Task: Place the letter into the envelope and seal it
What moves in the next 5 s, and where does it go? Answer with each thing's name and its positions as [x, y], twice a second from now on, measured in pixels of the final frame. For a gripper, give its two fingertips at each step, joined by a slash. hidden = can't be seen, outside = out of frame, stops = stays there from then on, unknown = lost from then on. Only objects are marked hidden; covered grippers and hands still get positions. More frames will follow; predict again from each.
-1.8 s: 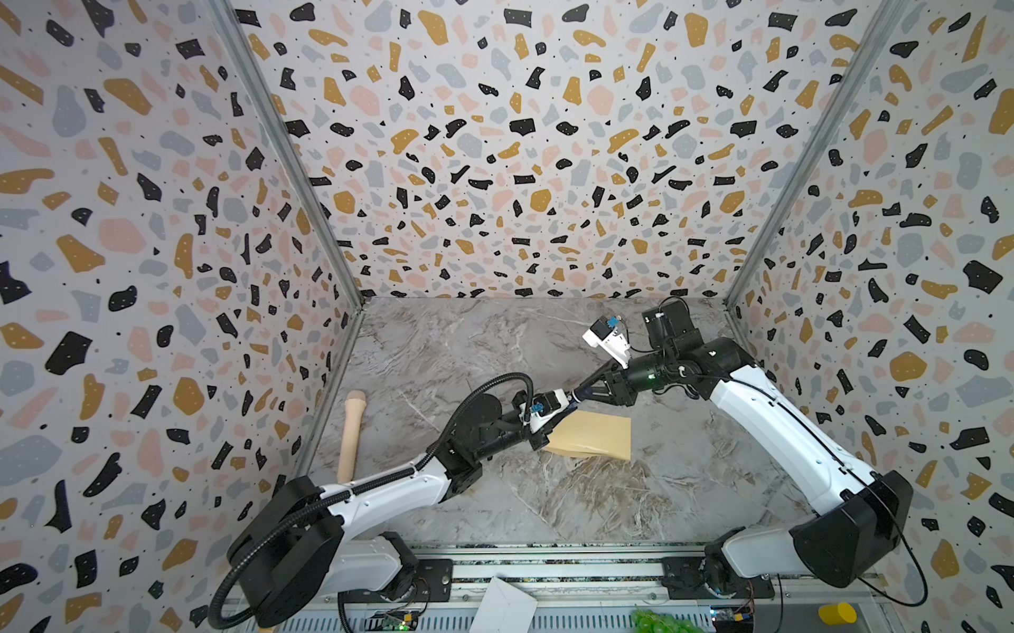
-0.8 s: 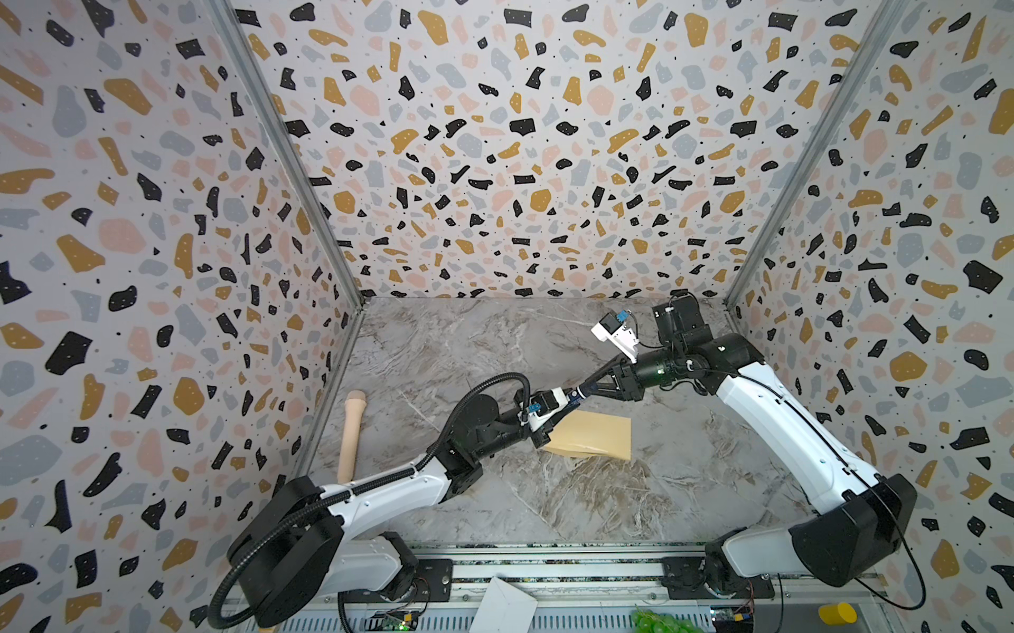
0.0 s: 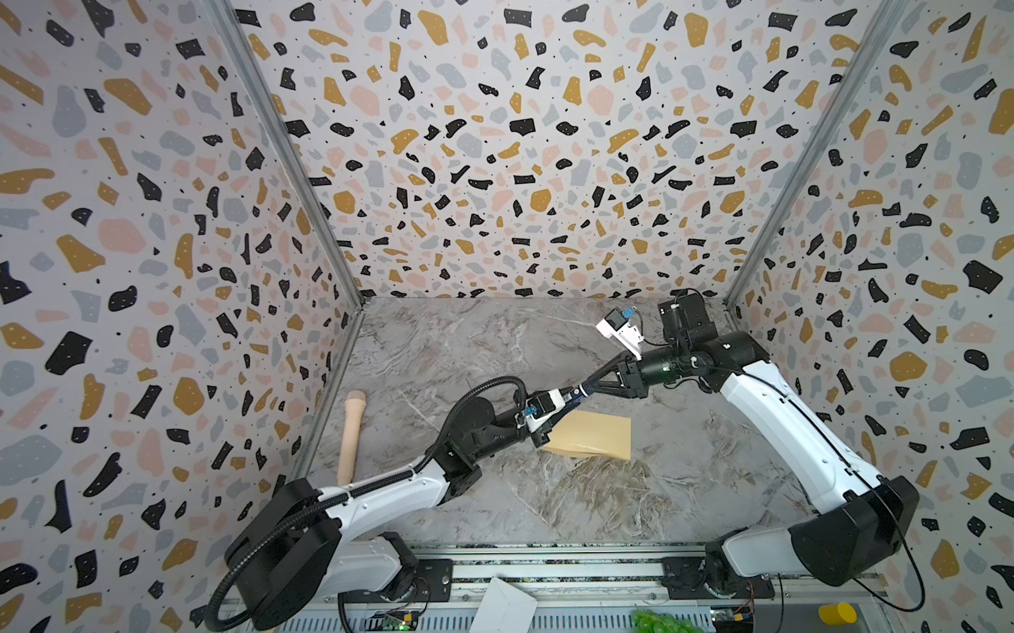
robot's left gripper: [571, 393]/[576, 403] [571, 393]/[577, 405] [562, 406]/[572, 429] [565, 403]/[573, 419] [565, 403]/[570, 412] [571, 395]/[577, 404] [575, 393]/[580, 403] [576, 392]/[581, 402] [572, 393]/[577, 403] [564, 397]/[574, 417] [563, 400]/[572, 418]
robot's right gripper: [588, 382]/[590, 378] [584, 383]/[587, 379] [575, 382]/[579, 376] [563, 392]/[567, 386] [563, 393]/[567, 387] [579, 384]/[583, 379] [587, 382]/[590, 378] [592, 380]/[594, 376] [587, 382]/[590, 378] [571, 385]/[575, 380] [565, 389]/[570, 383]

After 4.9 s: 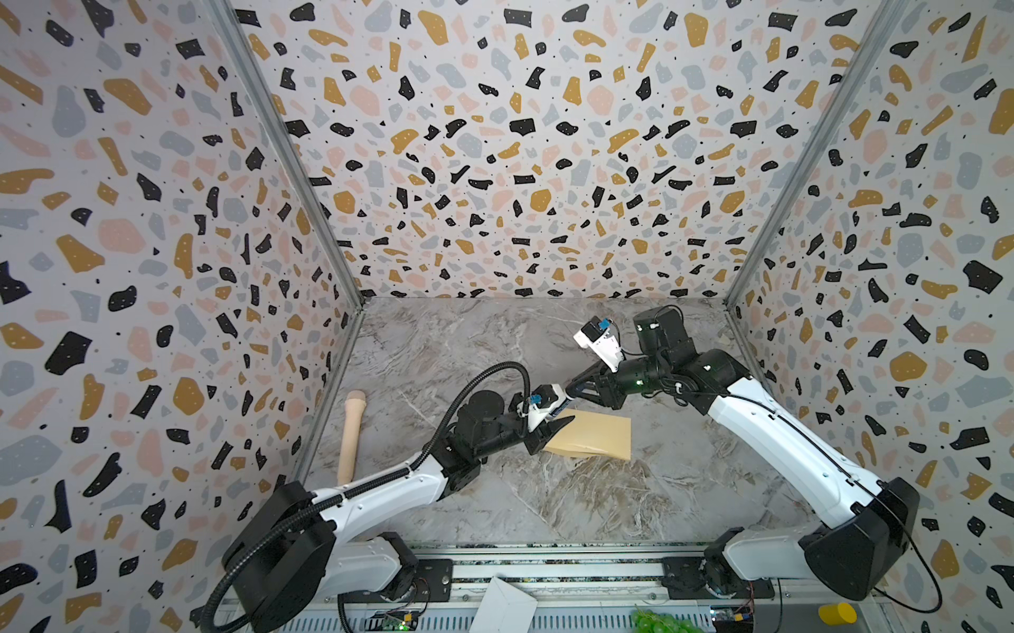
dark blue glue cap: [572, 391] [571, 391] [571, 390] [577, 389] [577, 385] [578, 383] [586, 373] [612, 355] hidden hidden [650, 385]
robot's left gripper: [563, 401]/[573, 418] [565, 402]/[569, 408] [562, 396]/[568, 404] [570, 394]/[575, 403] [566, 389]/[571, 398] [561, 389]/[566, 397] [566, 401]/[571, 410] [555, 417]/[560, 425] stops
robot's right gripper: [567, 388]/[571, 383] [562, 393]/[566, 387] [566, 388]/[570, 383] [577, 384]/[580, 380] [579, 379]/[582, 375] [575, 376]/[579, 373] [582, 382]/[584, 374] [599, 350]/[605, 345] [643, 355]/[651, 354] [647, 380]/[655, 380] [639, 380]/[660, 380]

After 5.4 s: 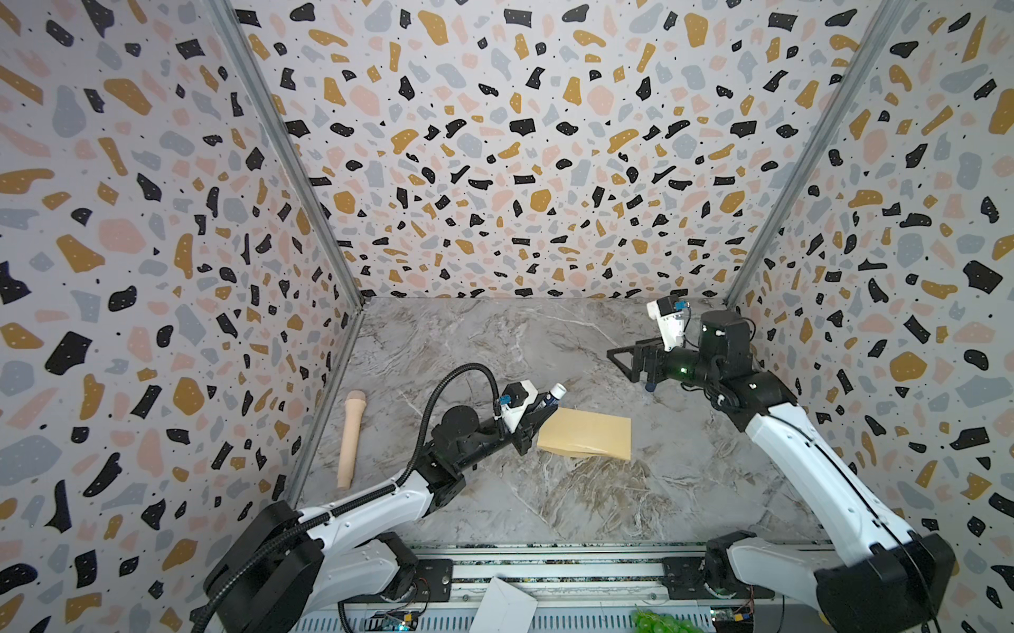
blue and white glue stick: [543, 402] [545, 397] [551, 398] [556, 399] [559, 407] [560, 406] [558, 405] [547, 392] [539, 381] stops
robot's left gripper: [549, 398]/[555, 406] [550, 392]/[556, 400] [550, 392]/[556, 400] [549, 391]/[565, 416] [564, 404]/[571, 424] [567, 414]/[570, 424] [566, 413]/[570, 424] [564, 403]/[568, 410] [536, 366]/[541, 366] stops
robot's right gripper: [609, 353]/[635, 346] [546, 396]/[562, 386] [547, 386]/[552, 383] [555, 387]/[559, 379] [556, 413]/[557, 403] [556, 413]/[556, 403] [553, 415]/[553, 405] [552, 406]/[556, 382] [566, 410]/[584, 379] [550, 395]/[565, 376] [546, 393]/[560, 378]

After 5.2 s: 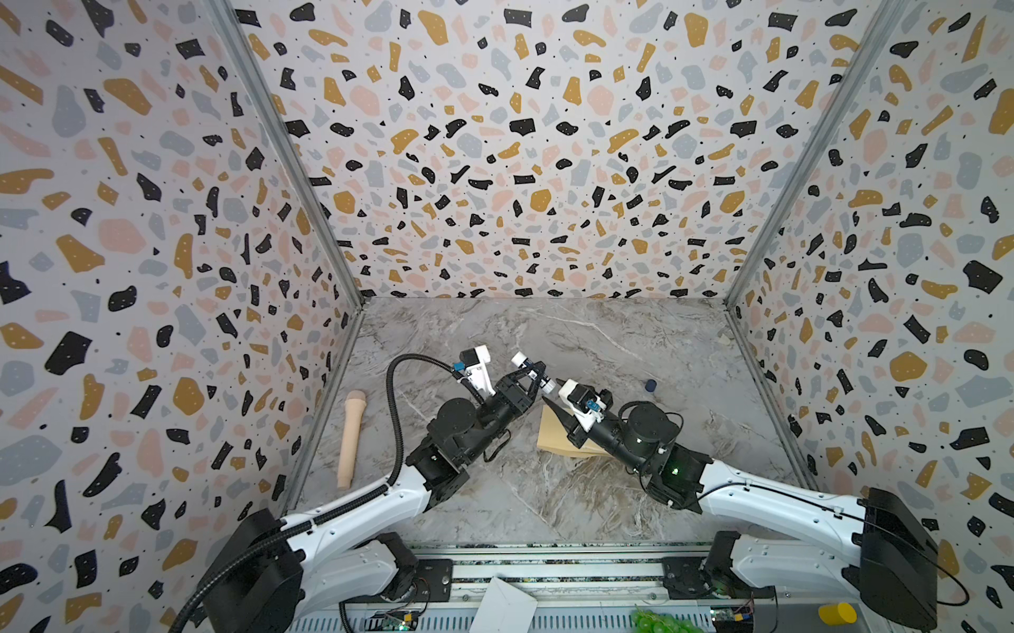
robot's right gripper: [545, 393]/[558, 379] [544, 392]/[555, 379] [546, 384]/[553, 376] [546, 380]/[552, 374] [553, 386]/[556, 378] [550, 396]/[573, 373] [545, 391]/[560, 377] [547, 383]/[556, 376] [562, 388]/[565, 380] [565, 390]/[565, 383] [562, 406]/[587, 376]

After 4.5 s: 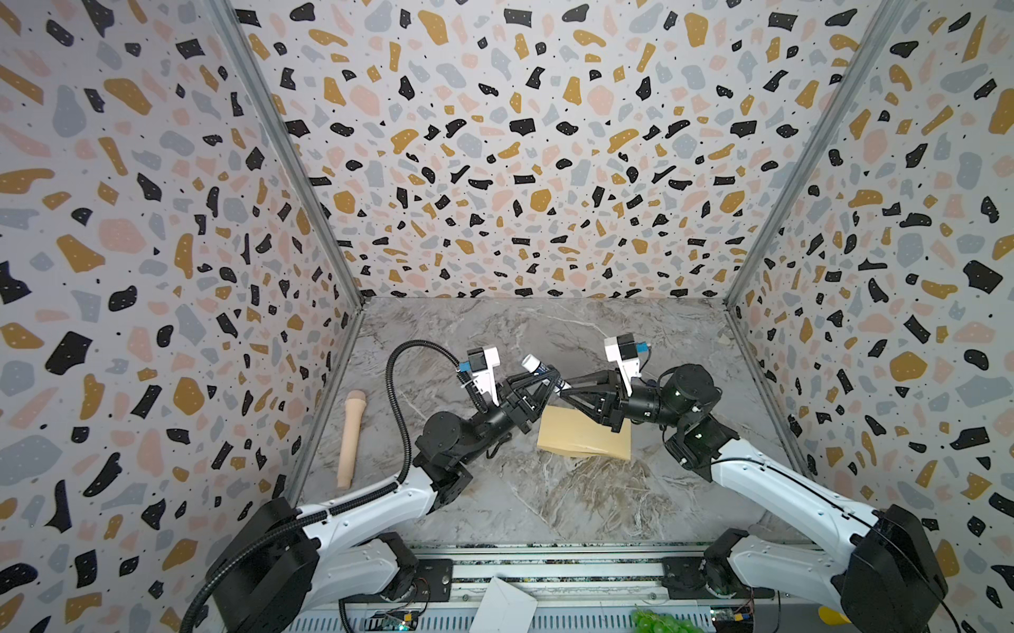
robot's right gripper: [565, 390]/[565, 383] [562, 406]/[587, 376] [560, 393]/[579, 375] [558, 386]/[571, 374] [559, 382]/[568, 374] [573, 387]/[574, 380] [579, 396]/[597, 365] [565, 394]/[583, 376] stops

